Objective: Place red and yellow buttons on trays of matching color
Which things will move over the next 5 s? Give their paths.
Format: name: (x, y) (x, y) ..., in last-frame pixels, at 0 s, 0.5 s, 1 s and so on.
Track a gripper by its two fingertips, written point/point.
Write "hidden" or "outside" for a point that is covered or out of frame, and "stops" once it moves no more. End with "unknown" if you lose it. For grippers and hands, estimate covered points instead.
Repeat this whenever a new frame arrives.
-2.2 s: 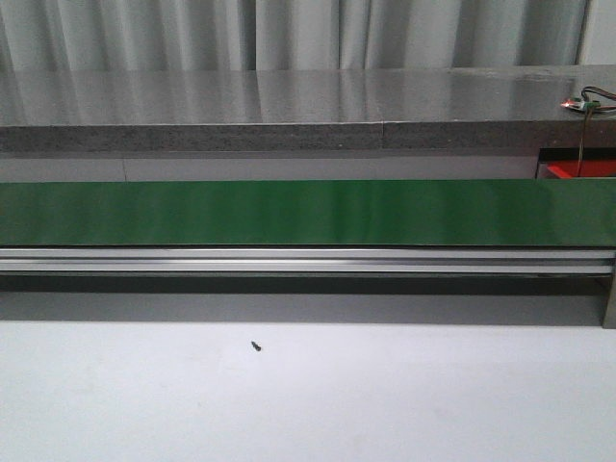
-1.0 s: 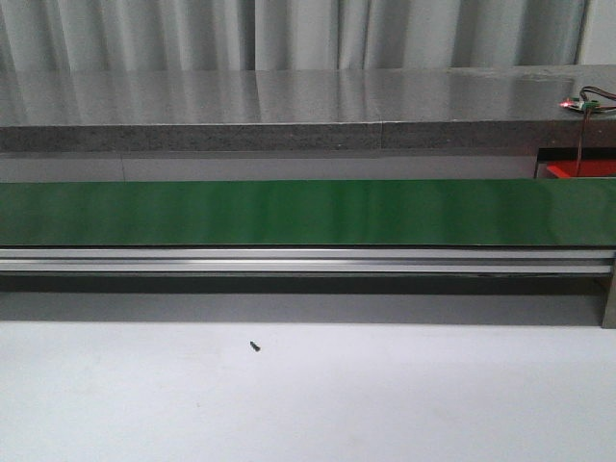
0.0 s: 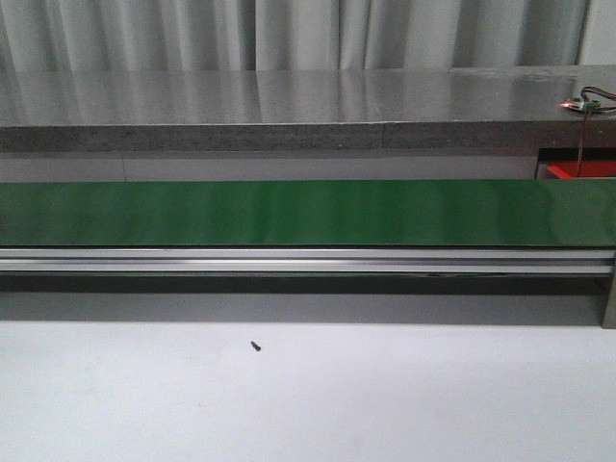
red mushroom push button: hidden hidden hidden hidden hidden (13, 181) (36, 180) (61, 180) (86, 180) (111, 180) (136, 180)

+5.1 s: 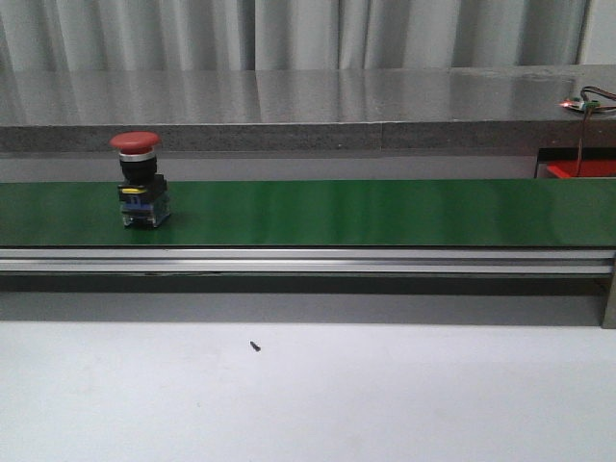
red mushroom push button: (141, 180) (168, 180) (195, 180) (222, 180) (248, 180) (276, 180) (303, 180) (331, 179) (360, 179) (404, 163) (457, 137)
red mushroom push button: hidden hidden hidden hidden (1, 193) (11, 185) (34, 183) (60, 183) (86, 183) (115, 183) (145, 183)
robot's right gripper: outside outside outside outside outside outside outside outside (551, 67)/(595, 67) (420, 99)/(487, 97) (389, 155)/(448, 152)

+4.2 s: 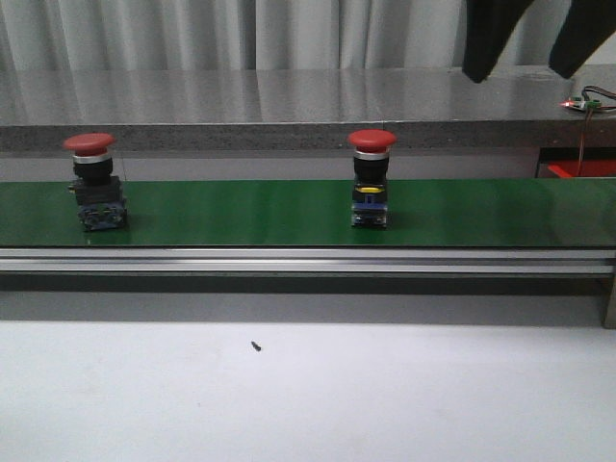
red mushroom push button: (372, 179) (425, 153) (479, 126) (532, 100) hidden hidden hidden hidden hidden hidden hidden
red mushroom push button: (97, 183) (127, 183) (158, 183) (188, 183) (213, 182) (240, 182) (269, 182) (298, 182) (329, 182) (361, 182) (394, 182)
robot's right gripper: (489, 75)/(558, 73) (397, 113)/(461, 112) (402, 165)/(436, 163) (510, 88)/(546, 88) outside outside outside outside (610, 37)/outside (538, 33)/(603, 38) (405, 69)/(468, 73)

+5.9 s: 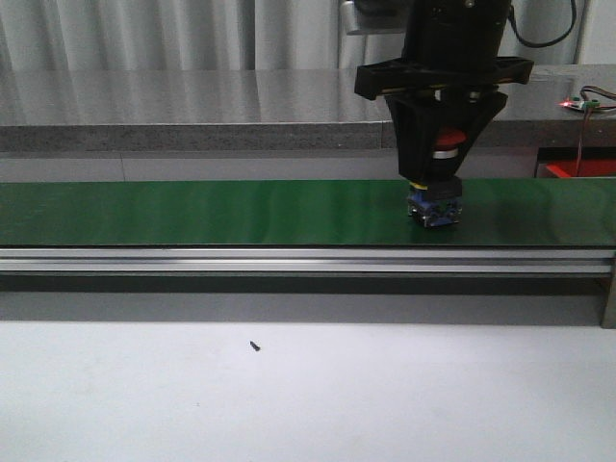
red mushroom push button: (439, 179) (557, 91) hidden hidden hidden hidden hidden hidden hidden hidden hidden
robot's right gripper: (417, 174)/(449, 168) (540, 82)/(575, 80) outside outside outside outside outside outside outside outside outside

